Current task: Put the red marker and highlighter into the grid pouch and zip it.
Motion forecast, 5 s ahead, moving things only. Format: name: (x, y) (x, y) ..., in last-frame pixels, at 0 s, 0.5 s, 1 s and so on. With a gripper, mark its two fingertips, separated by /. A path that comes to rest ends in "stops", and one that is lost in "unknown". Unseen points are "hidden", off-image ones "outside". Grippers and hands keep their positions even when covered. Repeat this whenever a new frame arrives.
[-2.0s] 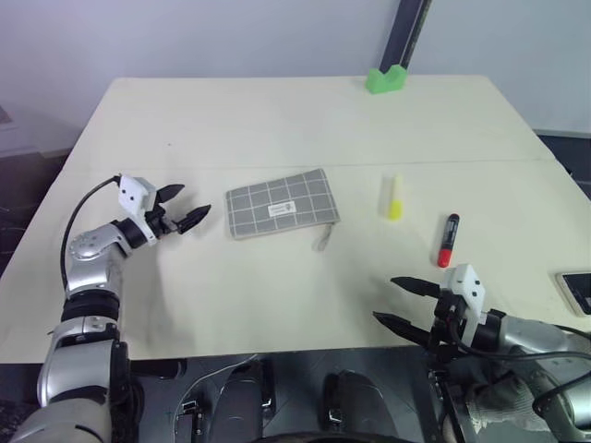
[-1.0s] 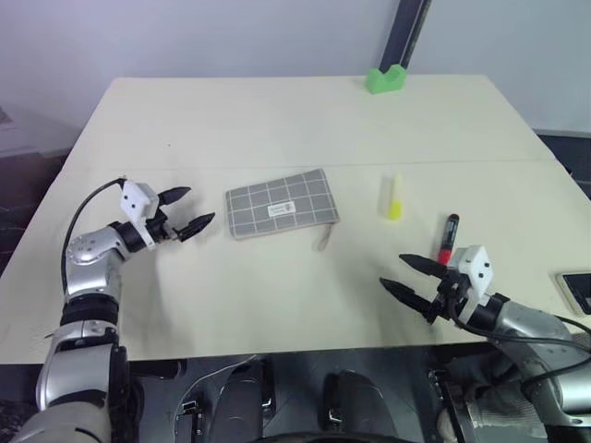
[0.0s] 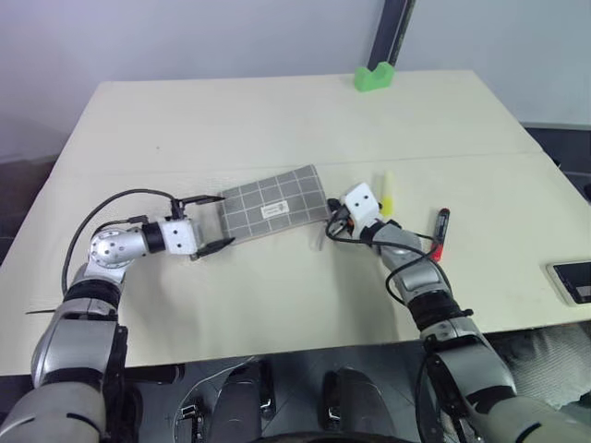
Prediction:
gray grid zipper pouch: (274, 204) (273, 204) (272, 203) (272, 203) (273, 195) (275, 187) (282, 182) (291, 183) (303, 187) (315, 195) (314, 193)
left gripper: (226, 198)/(236, 238) (233, 199)/(242, 237) (237, 200)/(247, 237) (242, 201)/(251, 237) (246, 207)/(251, 224) (241, 202)/(245, 210) (243, 198)/(247, 204) (249, 196)/(253, 203) (264, 201)/(267, 207) (284, 209)/(285, 215) (283, 203)/(284, 210)
right gripper: (327, 203)/(330, 198) (320, 203)/(323, 199) (312, 204)/(315, 199) (304, 204)/(307, 199) (310, 209)/(323, 196) (317, 215)/(342, 193) (330, 213)/(355, 192) (332, 206)/(342, 198) (315, 212)/(319, 209) (285, 221)/(289, 217) (270, 223)/(275, 219)

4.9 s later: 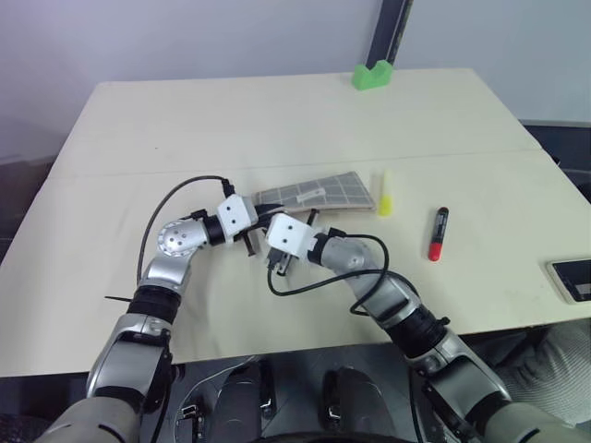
gray grid zipper pouch: (316, 195) (307, 187) (298, 180) (294, 176) (297, 177) (305, 175) (310, 179) (312, 182) (307, 177) (321, 203) (323, 209)
yellow highlighter: (387, 194) (387, 194) (387, 194) (387, 194) (382, 191) (366, 202) (351, 210) (351, 213) (350, 212) (326, 219) (321, 220)
left gripper: (284, 205)/(285, 211) (277, 197)/(278, 204) (269, 190)/(271, 196) (265, 186)/(268, 192) (270, 190)/(271, 196) (278, 194)/(280, 200) (282, 193)/(284, 199) (282, 192)/(284, 197) (283, 197)/(284, 202) (295, 207)/(295, 213) (297, 209)/(296, 216)
right gripper: (261, 224)/(265, 221) (306, 218)/(315, 215) (352, 212)/(364, 209) (367, 211)/(392, 206) (378, 208)/(391, 204) (371, 221)/(383, 214) (360, 231)/(372, 221) (361, 235)/(373, 224) (363, 232)/(373, 220) (333, 228)/(338, 215) (325, 232)/(333, 214)

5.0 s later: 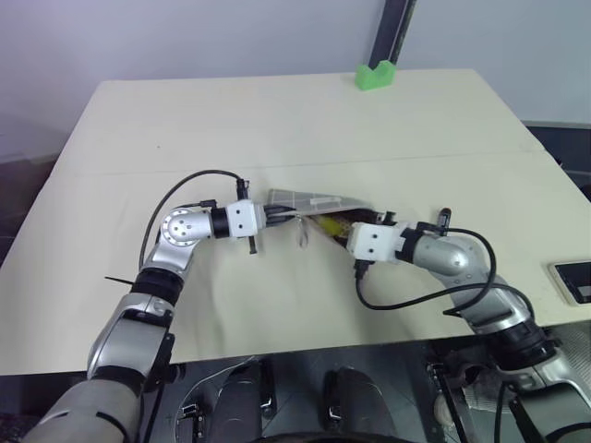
gray grid zipper pouch: (323, 209) (324, 210) (326, 210) (325, 209) (324, 210) (325, 210) (326, 210) (333, 200) (335, 210) (339, 218) (357, 226)
black marker with red cap: (440, 234) (440, 234) (440, 234) (440, 233) (428, 229) (381, 242) (369, 243) (363, 221) (334, 220) hidden hidden
left gripper: (297, 209)/(296, 216) (293, 208)/(293, 215) (295, 210)/(294, 217) (294, 211)/(294, 218) (294, 210)/(294, 217) (294, 210)/(294, 217) (295, 210)/(295, 217) (303, 211)/(303, 218) (309, 215)/(309, 222) (312, 214)/(312, 220) (328, 224)/(327, 231)
right gripper: (325, 232)/(333, 214) (366, 241)/(402, 225) (411, 246)/(449, 246) (432, 246)/(450, 247) (426, 245)/(438, 240) (391, 256)/(399, 248) (382, 257)/(389, 246) (375, 233)/(381, 222) (341, 231)/(355, 220) (343, 250)/(367, 228) (324, 244)/(353, 236)

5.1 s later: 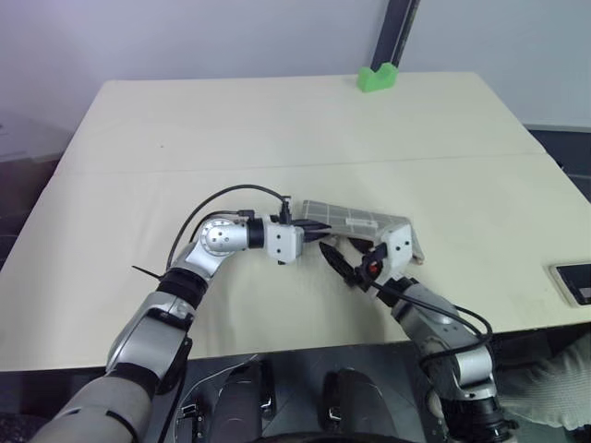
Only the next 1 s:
gray grid zipper pouch: (361, 228) (360, 228) (351, 216)
left gripper: (331, 226)/(331, 234) (331, 226)/(331, 234) (312, 213)/(311, 222)
right gripper: (319, 242)/(348, 237) (325, 237)/(330, 234) (397, 245)/(402, 242)

